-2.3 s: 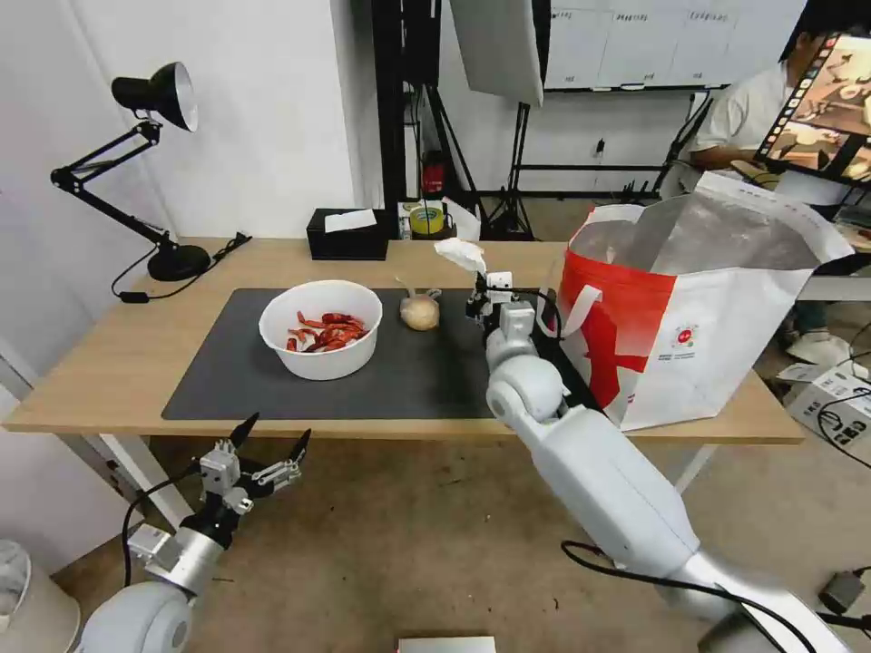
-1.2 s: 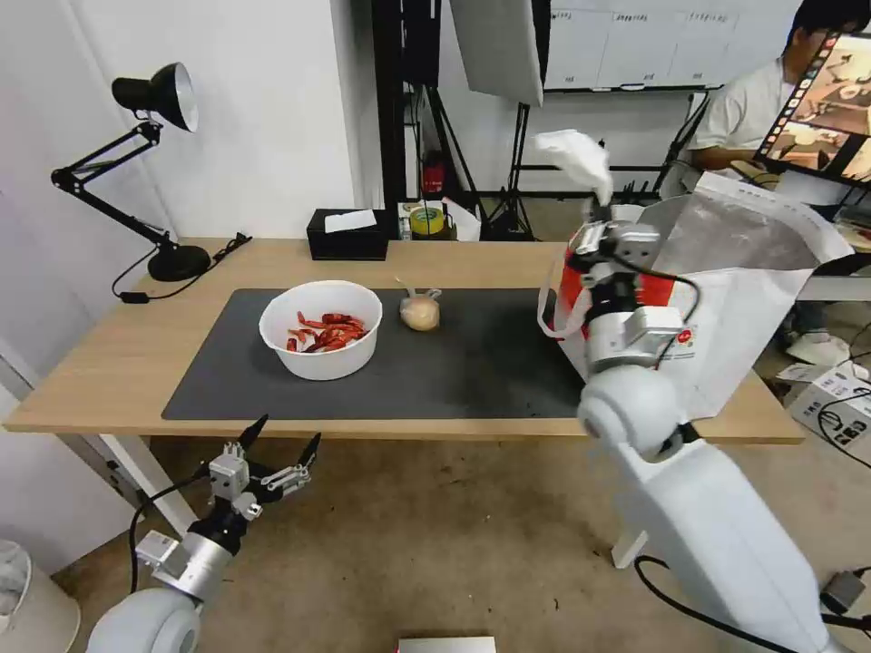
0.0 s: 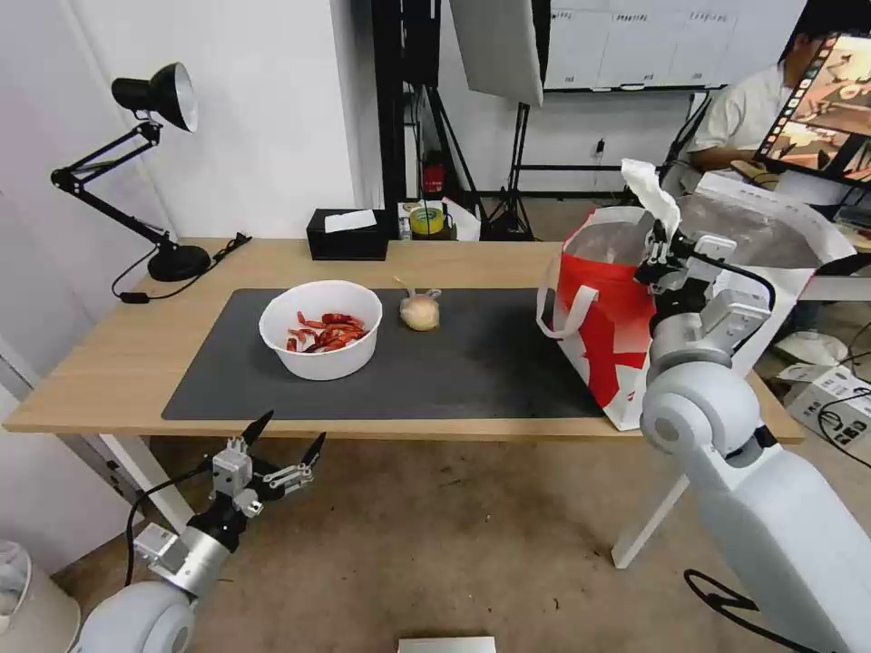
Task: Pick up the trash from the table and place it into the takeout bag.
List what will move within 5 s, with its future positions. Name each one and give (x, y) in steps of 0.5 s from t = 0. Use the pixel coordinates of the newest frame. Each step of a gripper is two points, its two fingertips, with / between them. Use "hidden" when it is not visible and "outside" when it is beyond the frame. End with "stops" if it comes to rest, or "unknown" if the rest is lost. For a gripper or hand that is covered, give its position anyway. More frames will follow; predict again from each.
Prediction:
robot's left gripper: (270, 415)/(325, 436) (272, 415)/(327, 436) (272, 415)/(327, 436) (271, 415)/(325, 435) (270, 418)/(324, 437) (265, 428)/(320, 447) (264, 434)/(319, 452) stops
robot's right gripper: (672, 228)/(660, 225) (692, 226)/(641, 214) (678, 211)/(609, 199) (597, 270)/(532, 283) (619, 374)/(553, 388) (613, 435)/(551, 444) (596, 438)/(535, 447) (590, 431)/(529, 442) (556, 378)/(501, 396) (493, 307)/(443, 326) (458, 285)/(412, 297)

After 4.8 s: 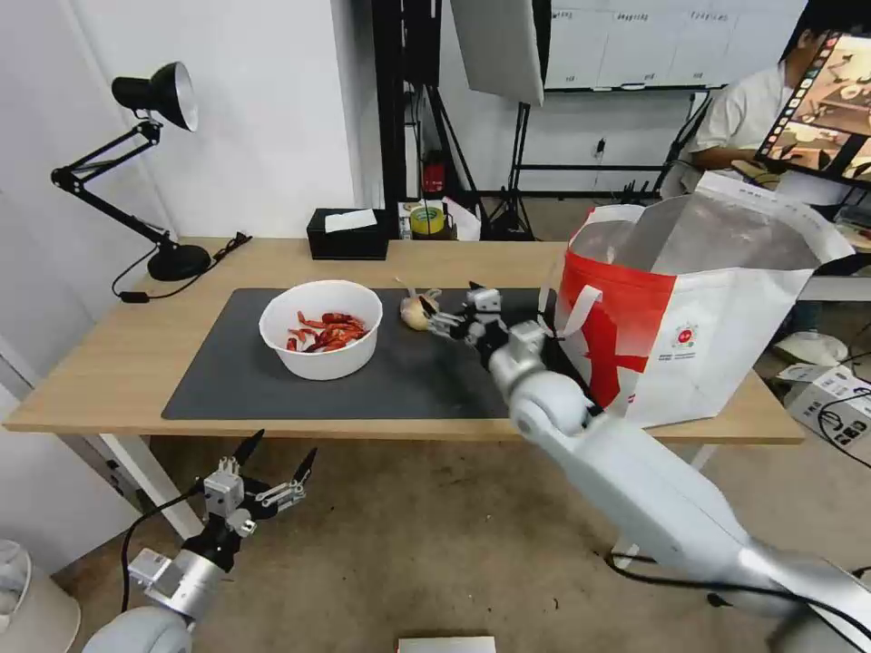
small plastic bag of beige food: (419, 310) (419, 310) (418, 309) (418, 307) (419, 296) (439, 280) (496, 254) (608, 177) (697, 166) hidden hidden
robot's right gripper: (470, 284)/(421, 299) (449, 294)/(405, 306) (441, 300)/(399, 313) (437, 307)/(403, 317) (428, 316)/(417, 319) (437, 283)/(432, 284) (495, 276)/(490, 278) (630, 187)/(624, 188) (696, 192)/(689, 191) (708, 200)/(676, 197) (730, 215)/(654, 207)

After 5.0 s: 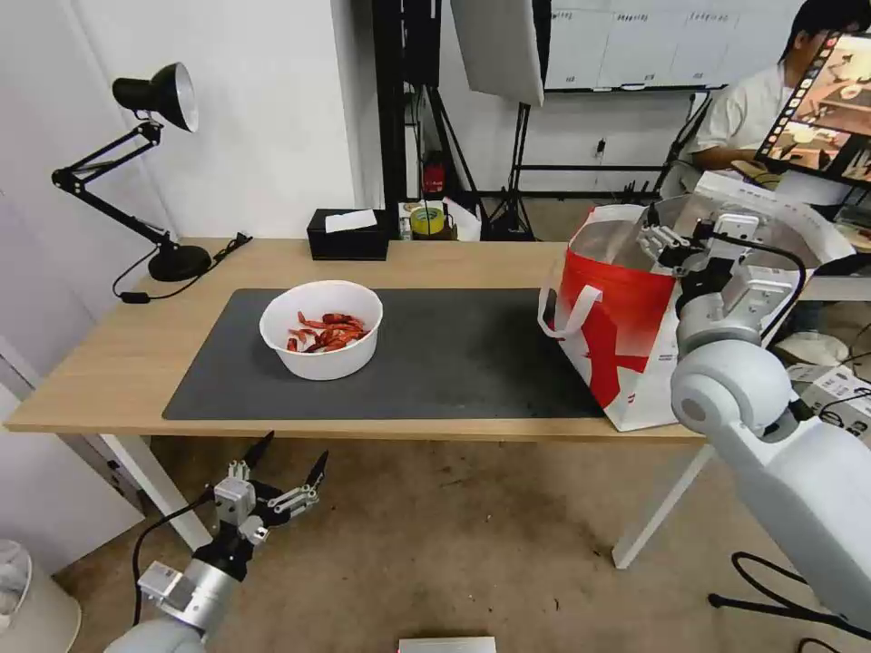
robot's left gripper: (271, 436)/(327, 455) (273, 436)/(330, 454) (272, 434)/(329, 452) (271, 436)/(327, 455) (274, 438)/(328, 458) (273, 439)/(327, 459) (271, 412)/(325, 433) (230, 328)/(285, 342) (225, 308)/(278, 318) (236, 319)/(286, 319) (242, 315)/(291, 307)
robot's right gripper: (730, 215)/(654, 207) (710, 203)/(634, 196) (596, 258)/(533, 274) (608, 353)/(547, 371) (615, 435)/(555, 449) (611, 442)/(551, 455) stops

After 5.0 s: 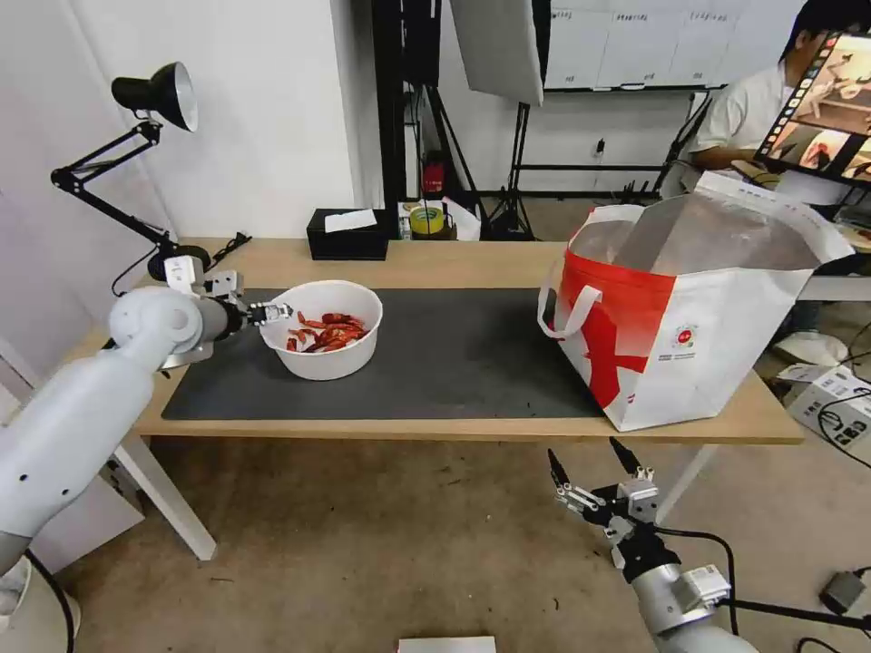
white bowl of crayfish shells: (321, 329) (321, 329) (324, 328) (336, 323) (351, 314) (450, 255) (549, 196) (631, 166) (670, 189) (672, 205) (663, 204)
robot's left gripper: (242, 315)/(291, 307) (256, 327)/(303, 319) (274, 329)/(297, 326) (287, 328)/(287, 328) (314, 290)/(314, 290) (384, 228)/(384, 228) (479, 157)/(480, 157) (558, 155)/(558, 155) (597, 182)/(597, 182) (593, 188)/(593, 188) (586, 173)/(587, 173)

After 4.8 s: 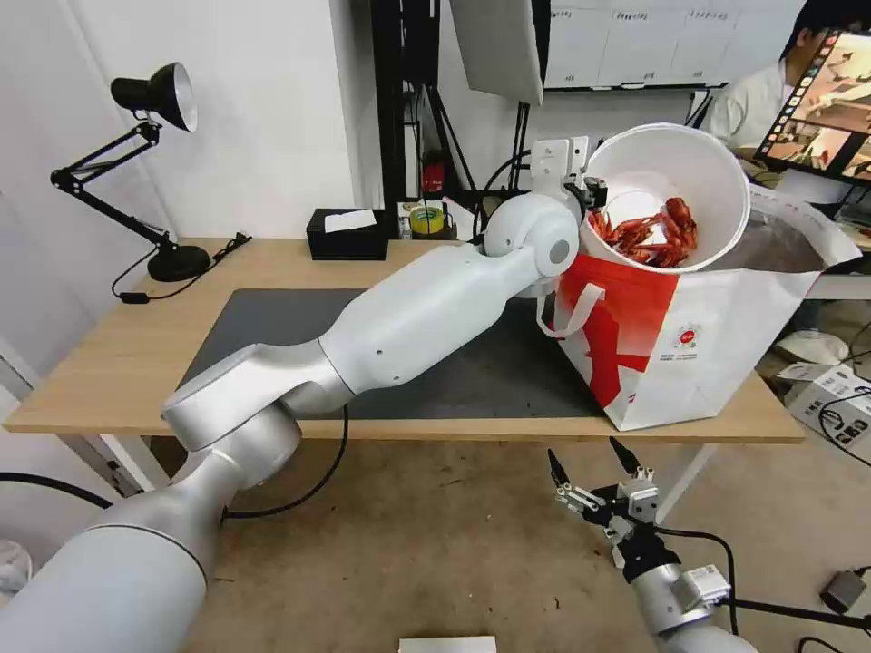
white bowl of crayfish shells: (664, 199) (662, 211) (673, 242) hidden hidden hidden hidden hidden hidden hidden hidden
robot's left gripper: (591, 178)/(591, 178) (591, 188)/(591, 188) (607, 217)/(608, 217) (609, 248)/(615, 249) (597, 241)/(637, 253) (571, 209)/(634, 224) (482, 251)/(529, 273) (369, 306)/(409, 331) (328, 342)/(368, 371) (258, 376)/(302, 398) (195, 417)/(249, 426)

